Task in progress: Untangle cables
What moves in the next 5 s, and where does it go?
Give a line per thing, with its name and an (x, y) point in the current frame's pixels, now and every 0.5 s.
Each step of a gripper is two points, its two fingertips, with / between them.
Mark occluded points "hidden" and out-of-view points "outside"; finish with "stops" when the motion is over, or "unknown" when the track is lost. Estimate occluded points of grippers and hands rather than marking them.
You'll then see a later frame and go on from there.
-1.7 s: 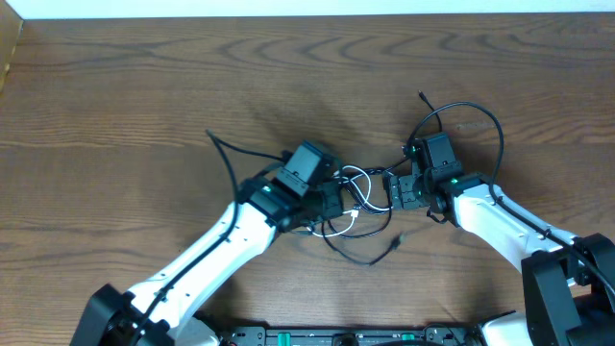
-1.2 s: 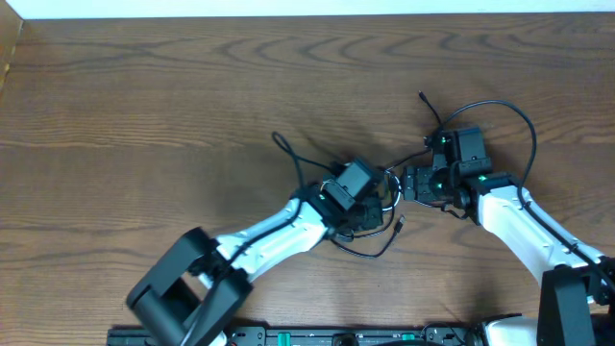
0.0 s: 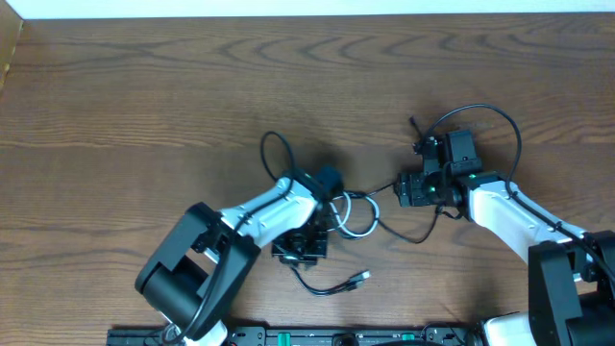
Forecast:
white cable: (341, 213) (329, 206) (323, 195) (323, 191) (319, 187) (312, 180) (313, 179) (318, 175) (327, 169) (349, 175) (354, 177)
black cable: (357, 219) (346, 213) (339, 202) (336, 198) (336, 198) (336, 198) (337, 198) (339, 197) (343, 199) (355, 198) (357, 198)
black cable: (354, 234) (341, 228) (334, 217) (332, 211) (332, 211) (332, 211) (332, 211) (337, 209) (344, 206) (357, 206) (359, 206)
robot's left gripper: (297, 266)/(306, 267) (292, 240)/(301, 241) (275, 203)/(288, 206) (297, 183)/(317, 184) (301, 193)/(322, 192) (304, 193)/(323, 190) (310, 182)/(324, 180) (315, 178)/(317, 177) (329, 167)/(331, 167) (356, 169)/(357, 169) (357, 170)/(359, 170)
robot's right gripper: (393, 188)/(424, 185) (361, 206)/(388, 193) (374, 194)/(402, 180) (375, 192)/(404, 180) (375, 192)/(404, 180) (374, 192)/(403, 180) (374, 192)/(403, 180) (376, 193)/(403, 182) (370, 184)/(400, 171) (387, 173)/(421, 162) (382, 191)/(411, 182)

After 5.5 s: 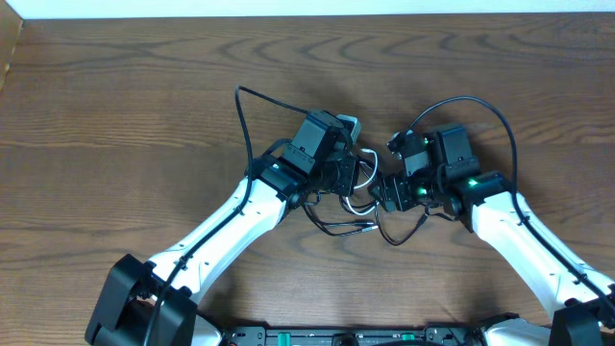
white cable: (353, 178) (365, 179) (371, 178) (371, 179) (373, 178) (382, 176) (387, 173) (385, 175) (385, 182) (383, 194) (382, 200)
black cable: (357, 198) (363, 199) (373, 200) (375, 201) (376, 201) (383, 197) (393, 191) (392, 189) (390, 191) (391, 194) (392, 195)
black cable: (359, 206) (364, 207) (369, 206) (369, 207) (371, 206) (380, 203) (390, 195) (391, 194) (390, 195) stops
robot's left gripper: (356, 169)/(358, 169) (365, 168)/(367, 168) (371, 166)/(372, 166) (371, 166)/(372, 166) (372, 164)/(374, 165) (382, 164)/(383, 164) (378, 166)/(379, 166) (352, 169)/(353, 169) (318, 177)/(319, 177) (265, 154)/(266, 154) (239, 162)/(240, 162)
robot's right gripper: (370, 187)/(396, 177) (394, 178)/(423, 173) (391, 195)/(417, 192) (385, 187)/(411, 182) (388, 183)/(414, 178) (394, 179)/(422, 175) (410, 180)/(442, 181) (423, 183)/(455, 186) (435, 184)/(467, 188) (446, 185)/(478, 191) (441, 182)/(472, 187)

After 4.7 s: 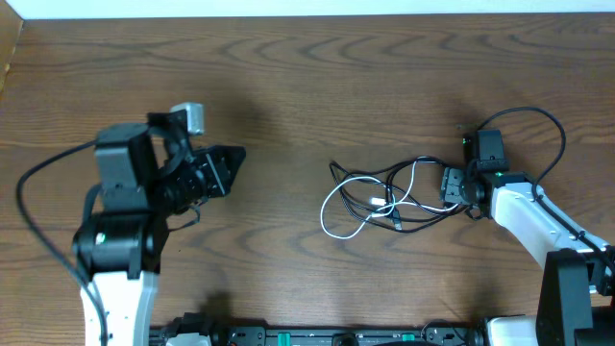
white cable: (382, 200) (382, 200) (382, 200) (382, 200) (381, 197) (379, 192) (377, 187) (368, 182) (359, 178) (341, 184) (327, 187)
black cable: (392, 195) (392, 195) (394, 197) (395, 198) (392, 196) (387, 192) (381, 187) (358, 190) (336, 195) (327, 188) (317, 185)
black cable: (392, 199) (392, 199) (393, 201) (394, 203) (391, 201) (387, 196) (381, 191) (363, 195) (346, 202) (341, 210) (335, 213)
robot's left gripper: (241, 151)/(242, 150) (251, 171)/(256, 170) (308, 177)/(332, 176) (329, 195)/(360, 199) (335, 191)/(350, 194) (342, 184)/(344, 184) (337, 183)/(338, 183) (284, 169)/(286, 169) (255, 163)/(258, 163) (263, 170)/(271, 171) (250, 182)/(289, 179)
robot's right gripper: (448, 184)/(481, 191) (428, 178)/(457, 182) (410, 176)/(439, 176) (409, 178)/(438, 177) (409, 178)/(438, 177) (422, 178)/(454, 177) (430, 168)/(464, 168) (432, 166)/(466, 168) (429, 164)/(461, 165) (396, 169)/(418, 167) (390, 173)/(412, 170)

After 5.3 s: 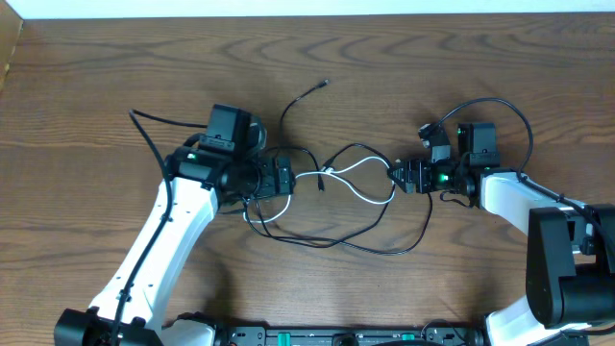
white cable: (321, 187) (320, 189) (320, 195) (315, 198) (308, 196) (297, 190) (295, 188) (297, 188) (297, 188) (294, 177) (306, 139)
black cable: (312, 185) (312, 185) (312, 188) (309, 188) (306, 187) (301, 186) (299, 185) (299, 185) (299, 185) (296, 183) (292, 181)
black cable: (332, 210) (332, 210) (332, 214) (327, 215) (322, 214) (313, 208) stops
robot's left gripper: (252, 187)/(294, 181) (249, 188)/(289, 180) (258, 184)/(295, 185) (232, 183)/(275, 182) (221, 173)/(264, 164) (192, 176)/(232, 158) stops
robot's right gripper: (389, 173)/(412, 170) (378, 177)/(405, 173) (366, 187)/(387, 183) (382, 173)/(413, 179) (385, 218)/(423, 233) (365, 184)/(391, 192) (365, 171)/(388, 173) (335, 138)/(362, 129) (328, 206)/(342, 197) (319, 192)/(319, 192) (303, 109)/(303, 109)

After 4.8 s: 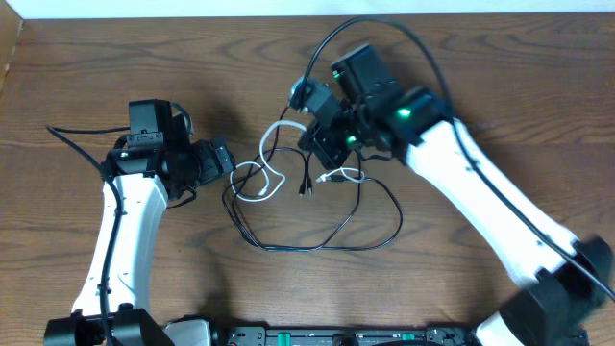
white cable: (293, 160) (326, 108) (380, 77) (440, 65) (440, 88) (439, 126) (437, 144) (436, 149) (436, 152) stops
robot's right gripper: (300, 144)/(300, 144) (340, 58)/(340, 58) outside outside (467, 47)/(467, 47) (448, 100)/(448, 100) (411, 141)/(455, 130) (403, 168)/(445, 158) (408, 175)/(408, 175) (393, 155)/(420, 150) (409, 142)/(448, 133)

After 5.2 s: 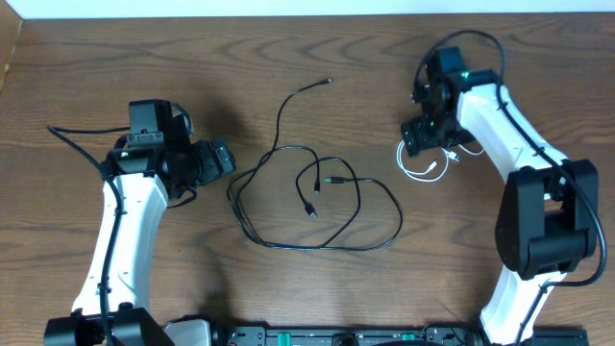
white cable: (434, 156) (432, 156) (432, 156) (432, 155) (432, 153) (428, 149) (424, 147) stops
robot's right gripper: (410, 150)/(447, 141) (414, 150)/(436, 145) (416, 144)/(441, 139) (432, 136)/(446, 134) (430, 141)/(441, 139) (435, 143)/(435, 143) (425, 144)/(431, 143) (390, 149)/(425, 143) (394, 151)/(436, 143) (391, 151)/(430, 146) (390, 155)/(428, 149)

